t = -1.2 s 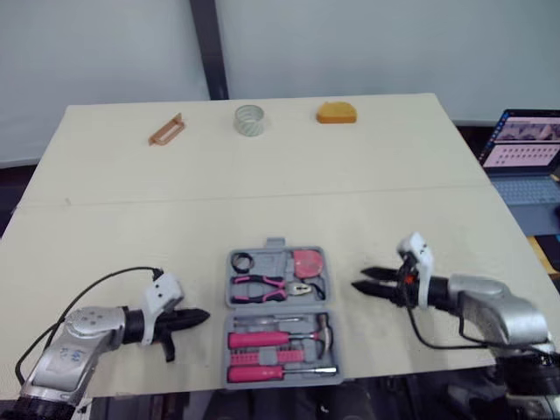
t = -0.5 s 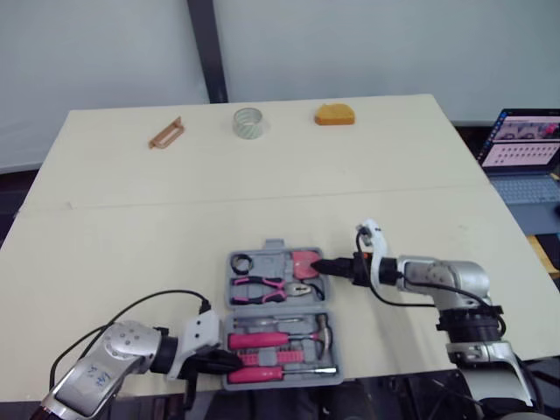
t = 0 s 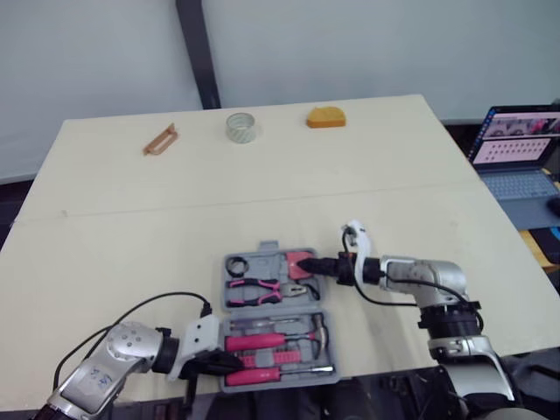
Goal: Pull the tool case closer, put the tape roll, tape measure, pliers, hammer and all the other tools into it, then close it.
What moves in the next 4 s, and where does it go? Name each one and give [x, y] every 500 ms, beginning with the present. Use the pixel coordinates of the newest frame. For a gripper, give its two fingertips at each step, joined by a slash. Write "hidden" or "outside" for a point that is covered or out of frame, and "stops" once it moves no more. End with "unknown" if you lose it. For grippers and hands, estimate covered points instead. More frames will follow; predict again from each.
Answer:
grey tool case: [277, 318] [276, 318] [270, 315] [268, 318] [266, 323] [265, 329] [266, 337] [267, 344] [268, 348]
black tape roll: [236, 267] [232, 263] [227, 259] [224, 267] [221, 274] [220, 279] hidden hidden hidden
pink tape measure: [300, 265] [298, 261] [297, 260] [301, 269] [303, 280] [304, 288] hidden hidden hidden
left gripper: [243, 363]/[243, 367] [242, 363]/[242, 367] [238, 356]/[237, 360] [239, 349]/[237, 353] [234, 342]/[232, 346] [211, 326]/[214, 332] [171, 298]/[184, 308] [130, 270]/[153, 285] [106, 254]/[135, 270]
right gripper: [304, 267]/[296, 263] [307, 258]/[295, 261] [312, 250]/[298, 257] [315, 253]/[305, 268] [317, 260]/[311, 283] [331, 266]/[328, 293] [371, 265]/[363, 287] [411, 263]/[398, 282] [435, 262]/[419, 278]

